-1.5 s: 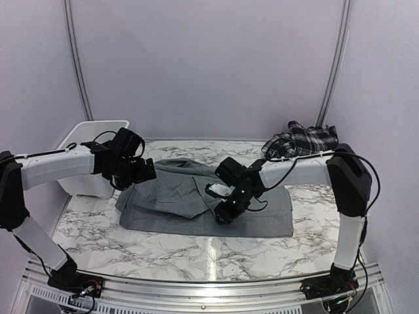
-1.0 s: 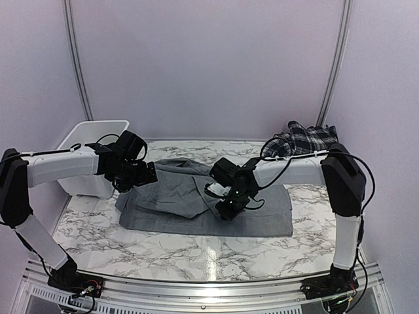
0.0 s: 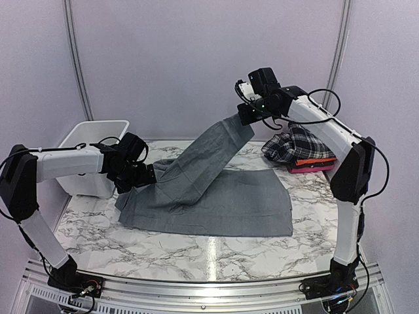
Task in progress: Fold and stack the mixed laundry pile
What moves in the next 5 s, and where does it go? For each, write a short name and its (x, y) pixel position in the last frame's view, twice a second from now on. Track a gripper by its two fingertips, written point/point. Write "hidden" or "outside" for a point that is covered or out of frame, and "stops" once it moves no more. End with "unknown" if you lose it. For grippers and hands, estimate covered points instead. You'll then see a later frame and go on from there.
grey button-up shirt: (206, 190) (204, 190) (203, 190) (202, 191) (202, 195) (203, 199) (203, 200) (203, 200) (203, 200) (204, 200) (204, 204)
robot's left gripper: (131, 188)/(154, 180) (128, 185)/(151, 177) (153, 190)/(163, 186) (166, 198)/(173, 196) (141, 177)/(160, 169) (132, 179)/(152, 171) (129, 185)/(150, 177) (127, 187)/(148, 180) (128, 190)/(149, 185) (146, 192)/(162, 192) (155, 204)/(165, 204)
robot's right gripper: (243, 117)/(243, 117) (222, 121)/(222, 121) (209, 101)/(209, 101) (196, 104)/(196, 104) (198, 119)/(198, 119) (225, 204)/(225, 204) (242, 190)/(242, 190) (271, 208)/(271, 208) (276, 201)/(276, 201) (263, 197)/(275, 194) (248, 221)/(257, 218)

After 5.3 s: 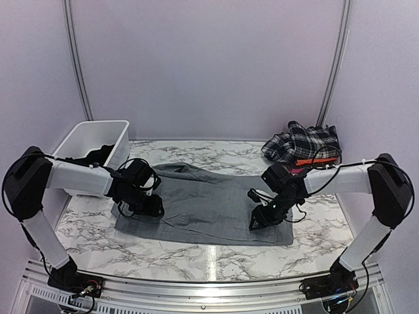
grey button-up shirt: (204, 207) (202, 233) (201, 233) (199, 232) (196, 228) (196, 228) (197, 226) (198, 224) (196, 221) (194, 226) (194, 231)
robot's left gripper: (153, 212)/(163, 213) (144, 216)/(166, 219) (168, 172)/(188, 177) (164, 183)/(178, 188) (154, 178)/(169, 180) (154, 172)/(170, 173) (147, 172)/(164, 172) (155, 178)/(167, 176) (154, 166)/(155, 166) (144, 198)/(148, 198) (140, 189)/(154, 192)
robot's right gripper: (251, 230)/(260, 227) (259, 234)/(270, 233) (262, 195)/(273, 193) (265, 203)/(275, 198) (262, 192)/(273, 188) (261, 194)/(271, 190) (263, 189)/(263, 189) (260, 175)/(260, 175) (265, 173)/(265, 173) (270, 205)/(270, 205) (267, 206)/(275, 205)

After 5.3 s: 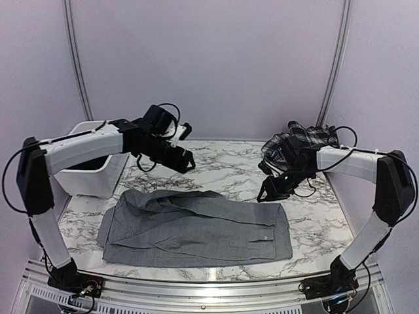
grey button-up shirt: (194, 231) (194, 231) (189, 224) stops
robot's left gripper: (177, 161)/(194, 167) (200, 187)/(210, 194) (189, 161)/(189, 161) (157, 135)/(166, 135) (139, 162)/(157, 161) (128, 183)/(146, 183) (149, 176)/(165, 175) (153, 195)/(153, 195) (149, 199)/(149, 199) stops
robot's right gripper: (258, 200)/(265, 200) (260, 221)/(267, 220) (261, 221)/(268, 221) (261, 220)/(268, 220) (264, 207)/(271, 205) (259, 215)/(267, 213) (230, 207)/(237, 204) (241, 213)/(248, 211) (269, 219)/(277, 219) (270, 224)/(274, 224) (274, 218)/(274, 218)

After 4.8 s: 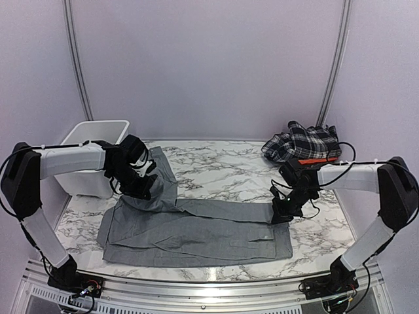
grey button-up shirt: (188, 224) (188, 224) (190, 226) (190, 226) (190, 226) (190, 223) (193, 228) (196, 233) stops
robot's left gripper: (149, 198)/(149, 198) (146, 198)/(146, 198) (136, 193)/(154, 195) (144, 157)/(161, 154) (143, 164)/(155, 161) (154, 154)/(154, 154) (166, 185)/(170, 187) (146, 193)/(166, 201) (156, 211)/(171, 212) (171, 207)/(171, 207) (174, 220)/(174, 220)
robot's right gripper: (273, 222)/(273, 222) (279, 215)/(279, 215) (273, 217)/(284, 216) (268, 201)/(279, 201) (266, 201)/(277, 201) (260, 190)/(270, 190) (258, 187)/(266, 189) (253, 206)/(261, 208) (252, 204)/(260, 206) (251, 198)/(259, 199) (219, 216)/(224, 199)

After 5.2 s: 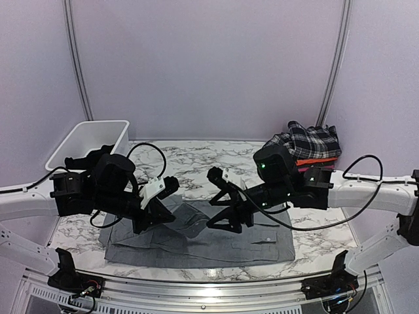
robot's left gripper: (174, 219)/(174, 219) (174, 219)/(174, 219) (136, 169)/(157, 188) (112, 175)/(136, 175) (133, 197)/(144, 196) (139, 227)/(147, 227) (160, 210)/(167, 211) (160, 227)/(170, 229) (134, 181)/(153, 176) (126, 186)/(146, 180) (127, 193)/(147, 187)
robot's right gripper: (208, 225)/(211, 205) (190, 225)/(194, 207) (196, 199)/(196, 199) (224, 210)/(224, 210) (210, 265)/(210, 265) (216, 259)/(216, 259) (166, 241)/(166, 241) (168, 211)/(168, 211) (223, 215)/(223, 215) (250, 209)/(250, 209) (259, 221)/(259, 221)

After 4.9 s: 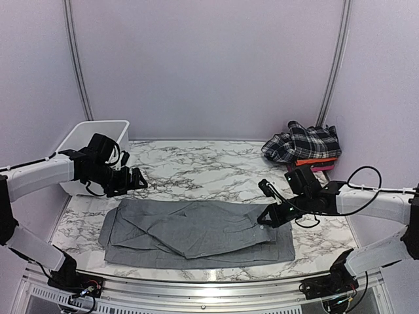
grey button-up shirt: (196, 234) (196, 234) (196, 234) (198, 233) (205, 228) (208, 229) (206, 219) (201, 207) stops
robot's left gripper: (127, 192)/(147, 186) (132, 210)/(148, 207) (139, 202)/(161, 202) (135, 233)/(159, 229) (167, 174)/(188, 172) (160, 195)/(183, 199) (175, 191)/(195, 195) (167, 158)/(188, 159) (135, 135)/(158, 131) (129, 237)/(145, 232) (139, 252)/(151, 247)
robot's right gripper: (259, 220)/(259, 220) (258, 225)/(258, 225) (254, 208)/(265, 206) (240, 223)/(250, 222) (228, 247)/(236, 244) (224, 226)/(230, 225) (217, 247)/(222, 246) (206, 192)/(214, 191) (243, 136)/(255, 135) (235, 248)/(248, 251) (231, 256)/(239, 258)

